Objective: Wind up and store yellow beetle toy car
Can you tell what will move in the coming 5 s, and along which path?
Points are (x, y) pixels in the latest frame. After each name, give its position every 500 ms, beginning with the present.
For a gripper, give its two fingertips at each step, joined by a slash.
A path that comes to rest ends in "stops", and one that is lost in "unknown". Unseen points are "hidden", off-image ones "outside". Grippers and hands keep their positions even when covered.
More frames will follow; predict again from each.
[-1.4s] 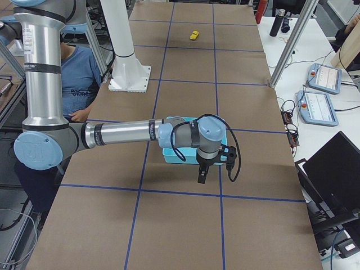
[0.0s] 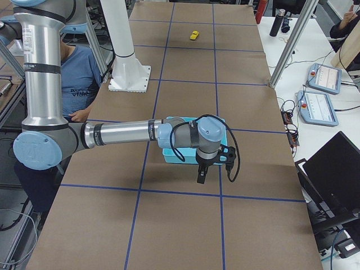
robot's left gripper: outside outside outside (211, 3)/(206, 7) (205, 16)/(197, 19) (202, 24)/(192, 25) (200, 27)/(189, 27) (197, 31)/(187, 30) (197, 34)/(187, 32) stops
robot's right gripper: (204, 162)/(201, 181) (204, 162)/(200, 181) (204, 163)/(200, 182) (203, 163)/(199, 182) (203, 163)/(199, 182) (203, 163)/(199, 182) (201, 162)/(197, 181) (193, 163)/(188, 182) (193, 167)/(189, 186) (191, 171)/(188, 190) (190, 170)/(187, 190)

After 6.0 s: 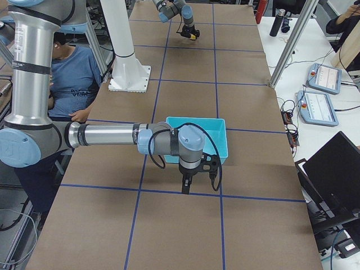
yellow beetle toy car: (194, 35) (194, 35) (194, 35) (196, 35) (197, 35) (198, 40) (199, 46) stops
robot's left gripper: (198, 37)/(190, 35) (198, 38)/(190, 36) (197, 38)/(192, 36) (202, 33)/(197, 33) (203, 36)/(198, 36) (202, 44)/(197, 44) (203, 49)/(197, 48) stops
robot's right gripper: (189, 171)/(186, 191) (188, 172)/(185, 191) (189, 172)/(186, 191) (188, 172)/(185, 192) (187, 173)/(183, 193) (187, 174)/(183, 194) (187, 173)/(184, 193) (189, 170)/(186, 190) (191, 163)/(189, 183) stops

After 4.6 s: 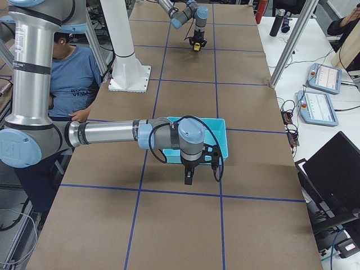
yellow beetle toy car: (197, 46) (197, 45) (196, 44) (196, 43) (196, 42) (196, 41) (196, 40) (196, 39) (196, 40) (196, 41) (192, 55)
robot's left gripper: (201, 50)/(195, 49) (201, 49)/(195, 48) (201, 47)/(195, 46) (200, 46)/(195, 45) (200, 45)/(194, 44) (200, 44)/(195, 43) (200, 43)/(195, 42) (200, 42)/(195, 41) (200, 42)/(195, 41) (201, 41)/(195, 40) (203, 41)/(193, 39)

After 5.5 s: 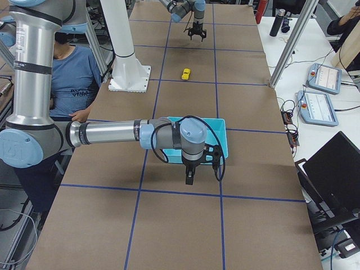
yellow beetle toy car: (186, 74) (185, 79) (183, 84) (182, 87) stops
robot's left gripper: (203, 41)/(193, 39) (203, 41)/(193, 39) (205, 39)/(195, 38) (215, 21)/(205, 24) (216, 1)/(210, 6) outside outside stops
robot's right gripper: (192, 162)/(189, 181) (193, 162)/(191, 181) (205, 140)/(206, 158) (213, 95)/(220, 108) (200, 74)/(213, 81) (183, 74)/(196, 78) (168, 80)/(181, 82) (170, 83)/(183, 84) (178, 83)/(190, 84) stops

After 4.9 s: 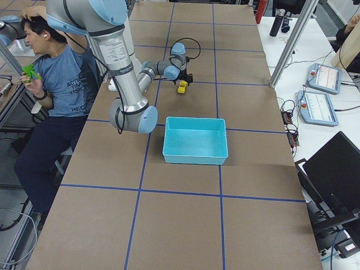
yellow beetle toy car: (182, 87) (182, 87) (182, 84) (183, 79) (183, 75) (190, 81) (198, 89) (199, 103) (198, 119) (198, 135) (197, 140)
robot's right gripper: (177, 84)/(189, 85) (177, 85)/(189, 86) (178, 84)/(190, 86) (181, 85)/(188, 85) (181, 74)/(188, 75) (197, 67)/(204, 69) (199, 82)/(208, 83) (190, 111)/(200, 112) (192, 133)/(201, 133) (193, 134)/(202, 135) (194, 137)/(202, 138)

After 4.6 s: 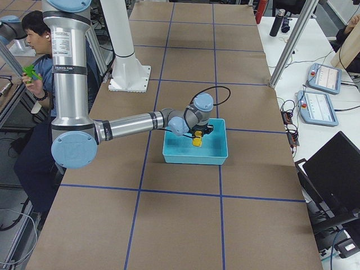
robot's right gripper: (193, 135)/(202, 136) (194, 138)/(202, 138) (193, 138)/(201, 139) (190, 137)/(203, 137) (188, 124)/(203, 125) (192, 113)/(207, 120) (204, 118)/(214, 131) (207, 138)/(209, 155) (201, 149)/(199, 167) (198, 155)/(194, 174) (198, 158)/(194, 177)

